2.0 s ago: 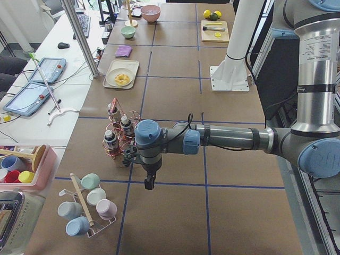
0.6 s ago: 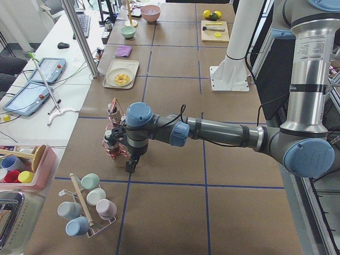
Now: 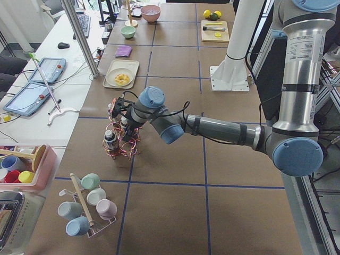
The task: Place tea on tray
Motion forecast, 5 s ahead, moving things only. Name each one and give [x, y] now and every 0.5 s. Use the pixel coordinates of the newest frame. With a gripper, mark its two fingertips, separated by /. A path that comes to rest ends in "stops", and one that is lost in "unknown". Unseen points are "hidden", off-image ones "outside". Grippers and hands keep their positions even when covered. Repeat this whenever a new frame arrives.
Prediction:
robot's left gripper: [124, 139]/[131, 123] [124, 131]/[128, 116] [124, 125]/[128, 112] [125, 125]/[129, 114] [125, 126]/[129, 115] [125, 125]/[128, 115] stops

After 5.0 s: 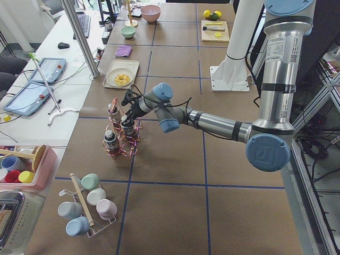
tea bottle with white cap: [128, 129] [128, 129] [128, 129] [128, 129] [128, 128] [127, 127] [127, 125] [127, 122] [129, 119] [133, 114] [137, 108]
robot's left gripper: [123, 125]/[126, 116] [122, 125]/[125, 117] [121, 124]/[124, 116] [121, 123]/[124, 116] [121, 123]/[123, 118] [120, 122]/[122, 117] [118, 119]/[120, 114] [119, 115]/[121, 110] [121, 112]/[123, 107] [122, 105]/[124, 99] [129, 97]/[130, 92]

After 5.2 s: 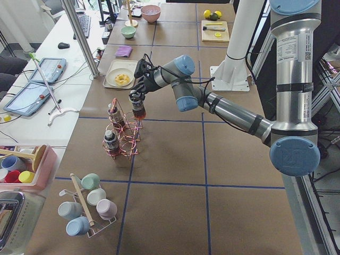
tea bottle with white cap: [138, 106] [144, 92] [147, 74] [149, 66] [151, 64] [154, 64] [155, 65] [155, 66] [155, 66] hidden hidden
robot's left gripper: [132, 94]/[133, 89] [138, 80]/[139, 76] [144, 62]/[145, 58] [147, 55]/[147, 52] [150, 54]/[150, 51] [151, 54]/[152, 51] [152, 54]/[153, 52] [153, 55]/[153, 51] [156, 52]/[157, 44] [158, 62]/[159, 53] [160, 77]/[162, 68]

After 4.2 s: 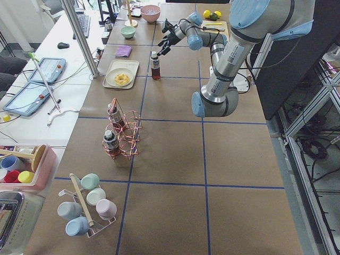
robot's left gripper: [157, 55]/[158, 47] [159, 67]/[159, 58] [161, 85]/[163, 76] [154, 103]/[159, 93] [144, 142]/[150, 128] [151, 169]/[156, 152] [155, 176]/[160, 158] stops
robot's right gripper: [170, 3]/outside [170, 3]/outside [170, 3]/outside [169, 3]/outside [168, 3]/outside [164, 7]/[163, 3] [158, 19]/[157, 16] [157, 34]/[156, 29] [152, 47]/[153, 41] [153, 54]/[153, 48] [155, 57]/[155, 51]

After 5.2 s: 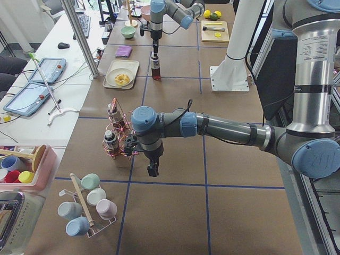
tea bottle with white cap: [156, 66] [156, 66] [156, 66] [156, 66] [148, 63] [136, 57] [129, 54] stops
robot's right gripper: [155, 57]/[155, 52] [154, 58]/[154, 54] [153, 59]/[153, 54] [153, 58]/[153, 54] [151, 56]/[151, 53] [136, 46]/[136, 43] [123, 42]/[124, 39] [121, 44]/[122, 41] [123, 47]/[124, 43] [119, 40]/[121, 33] [126, 19]/[127, 13]

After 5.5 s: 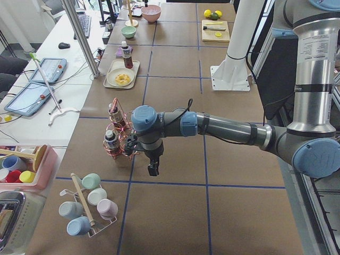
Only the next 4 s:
robot's left gripper: [156, 174]/[160, 156] [157, 174]/[161, 156] [165, 182]/[168, 163] [170, 188]/[173, 169] stops
robot's right gripper: [145, 8]/[142, 3] [163, 5]/[159, 1] [175, 4]/[172, 0] [177, 4]/[174, 0] stops

